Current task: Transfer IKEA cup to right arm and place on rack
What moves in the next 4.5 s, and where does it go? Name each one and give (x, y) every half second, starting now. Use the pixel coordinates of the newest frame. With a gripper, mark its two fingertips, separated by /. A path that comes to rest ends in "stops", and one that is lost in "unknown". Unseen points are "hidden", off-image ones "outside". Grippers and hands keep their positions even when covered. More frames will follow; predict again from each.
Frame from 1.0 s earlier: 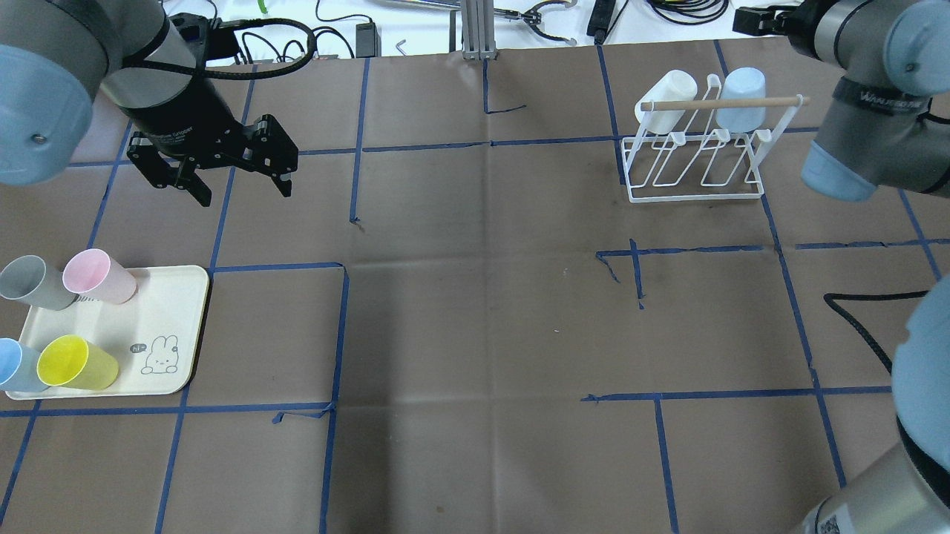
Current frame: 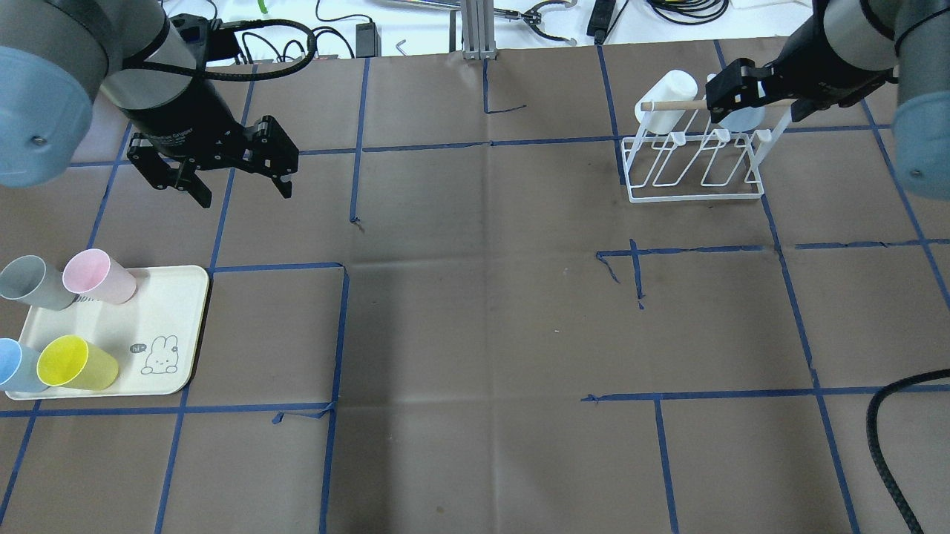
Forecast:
robot's right gripper: (715, 116)/(789, 116) (679, 159)/(757, 158) (656, 161)/(738, 158) (653, 166)/(733, 163) stops

